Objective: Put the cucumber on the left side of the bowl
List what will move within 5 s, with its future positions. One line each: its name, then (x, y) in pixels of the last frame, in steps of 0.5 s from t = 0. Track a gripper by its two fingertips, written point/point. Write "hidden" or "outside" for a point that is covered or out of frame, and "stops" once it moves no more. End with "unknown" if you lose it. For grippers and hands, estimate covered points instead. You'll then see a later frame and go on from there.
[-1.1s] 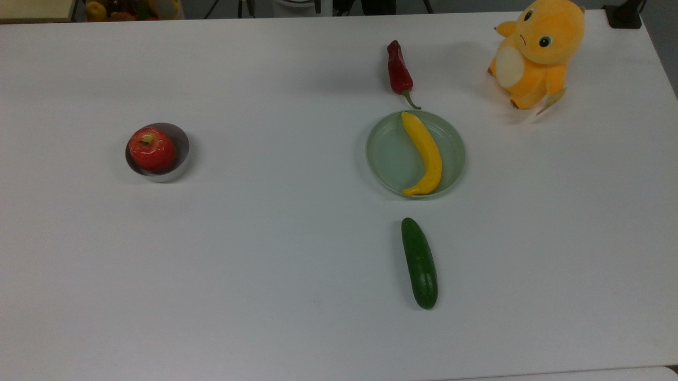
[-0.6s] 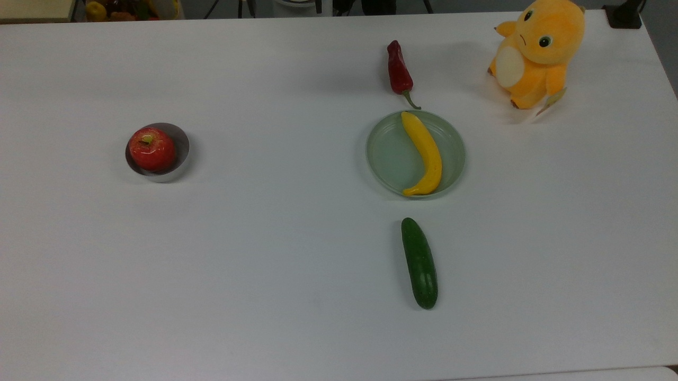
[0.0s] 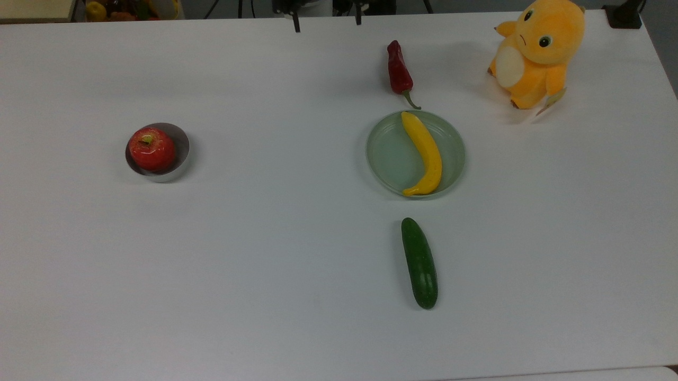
green cucumber: (420, 262) (420, 262) (420, 262) (420, 262) (420, 263) (421, 256) (388, 215) (331, 155) (268, 133) (231, 138) (222, 149)
gripper: (297, 28)/(352, 22) (351, 133)/(404, 125) (379, 205)/(433, 199) (393, 249)/(444, 244) (396, 259)/(440, 255) (408, 262)/(433, 259) (382, 219)/(411, 219) (325, 156)/(353, 156) (241, 124)/(267, 120) (214, 132)/(238, 129) (208, 145)/(231, 143)

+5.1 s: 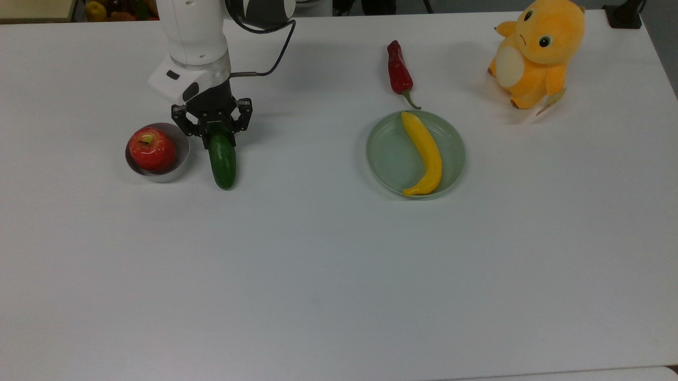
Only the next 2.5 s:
gripper: (208, 146)/(232, 144) (207, 147)/(234, 144) (196, 145)/(241, 140) (202, 134)/(250, 130) (220, 41)/(276, 35) (251, 6)/(309, 5)

